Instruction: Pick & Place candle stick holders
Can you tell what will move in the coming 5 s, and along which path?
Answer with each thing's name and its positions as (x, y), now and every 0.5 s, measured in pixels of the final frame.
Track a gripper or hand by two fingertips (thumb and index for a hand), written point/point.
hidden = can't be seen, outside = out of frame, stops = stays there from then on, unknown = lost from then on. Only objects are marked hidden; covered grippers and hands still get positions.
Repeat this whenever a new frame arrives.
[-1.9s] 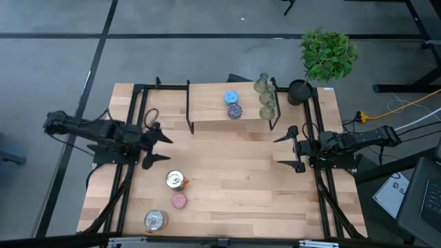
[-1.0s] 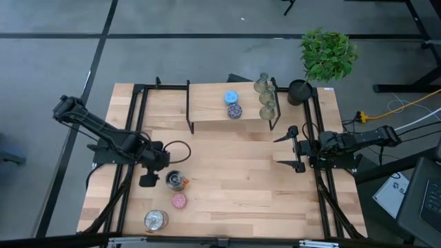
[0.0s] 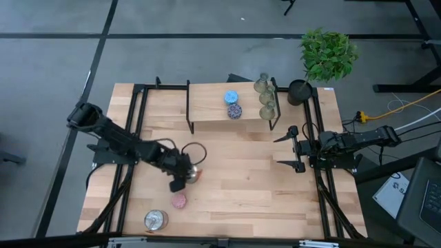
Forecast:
glass candle holder with silver lid: (192, 175) (211, 158) (215, 155) stops
pink patterned candle tin: (179, 200) (179, 200) (179, 200) (179, 200) (179, 200) (179, 200) (179, 201) (179, 202) (178, 203) (181, 196) (185, 187)
robot's left gripper: (184, 168)/(187, 182) (205, 151)/(208, 164) (206, 154)/(207, 168) (211, 157)/(211, 171) (209, 177)/(204, 193) (202, 182)/(196, 200) (193, 188)/(187, 205) (185, 190)/(180, 208) (182, 192)/(179, 209) (185, 186)/(183, 201) (190, 176)/(190, 189)

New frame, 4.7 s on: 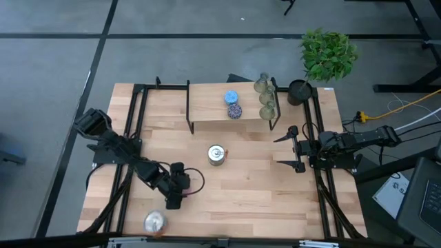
pink patterned candle tin: (183, 191) (187, 185) (190, 179) (196, 172) (206, 163) (213, 150) (219, 129) (219, 85) (222, 70) (224, 71) (228, 78)
operator's hand: outside outside outside outside outside outside outside outside (202, 232)/(194, 228) (205, 231)/(198, 227) (209, 238)/(203, 234)
robot's left gripper: (187, 182)/(186, 195) (192, 173)/(192, 185) (193, 169)/(193, 182) (198, 165)/(199, 178) (210, 157)/(210, 170) (221, 151)/(220, 166) (223, 119)/(226, 133) (215, 75)/(223, 85) (222, 67)/(230, 76) (223, 73)/(230, 81) (228, 79)/(236, 88)

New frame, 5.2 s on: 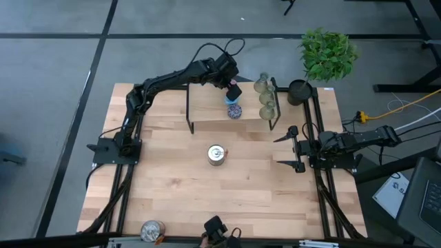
robot's left gripper: (230, 81)/(237, 90) (232, 83)/(238, 93) (233, 81)/(240, 92) (239, 71)/(243, 84) (226, 83)/(230, 97) (213, 95)/(218, 108) (219, 100)/(222, 107) (228, 102)/(229, 106) (222, 103)/(223, 107) (224, 116)/(224, 118) (226, 116)/(227, 117)

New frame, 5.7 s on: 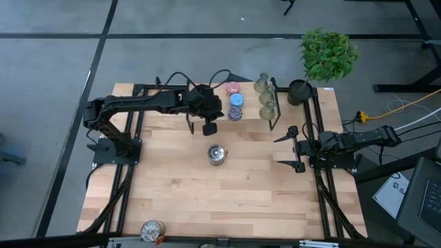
robot's left gripper: (223, 115)/(223, 115) (226, 121)/(226, 121) (232, 115)/(232, 115) (231, 107)/(231, 108) (224, 136)/(222, 145) (208, 163)/(205, 174) (209, 168)/(206, 177) (213, 157)/(210, 167) (216, 159)/(213, 167) (216, 159)/(214, 164) (215, 162)/(215, 163)

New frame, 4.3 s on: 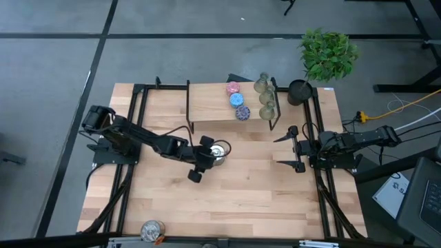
glass candle holder with silver lid: (216, 155) (216, 156) (217, 157) (217, 158) (218, 161) (216, 154) (211, 136) (207, 117) (204, 99) (202, 88) (204, 88)
robot's left gripper: (216, 159)/(214, 165) (215, 162)/(215, 162) (215, 162)/(215, 163) (215, 166)/(215, 166) (216, 169)/(216, 169) (214, 163)/(214, 163) (206, 142)/(206, 142) (206, 117)/(206, 117) (205, 95)/(205, 95) (204, 88)/(204, 88) (207, 89)/(207, 89)

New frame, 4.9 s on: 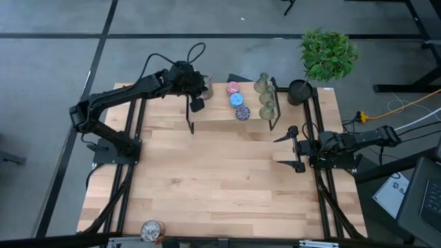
glass candle holder with silver lid: (153, 231) (153, 231) (153, 231) (153, 231) (153, 231) (153, 231) (153, 231) (153, 231) (154, 228) (157, 218) (163, 198)
robot's left gripper: (207, 89)/(207, 89) (207, 88)/(209, 93) (213, 96)/(214, 104) (216, 135)/(215, 144) (190, 182)/(185, 190) (145, 219)/(140, 228) (134, 246)/outside (143, 244)/outside (152, 235)/(148, 242) (155, 222)/(154, 226) (163, 200)/(163, 202)

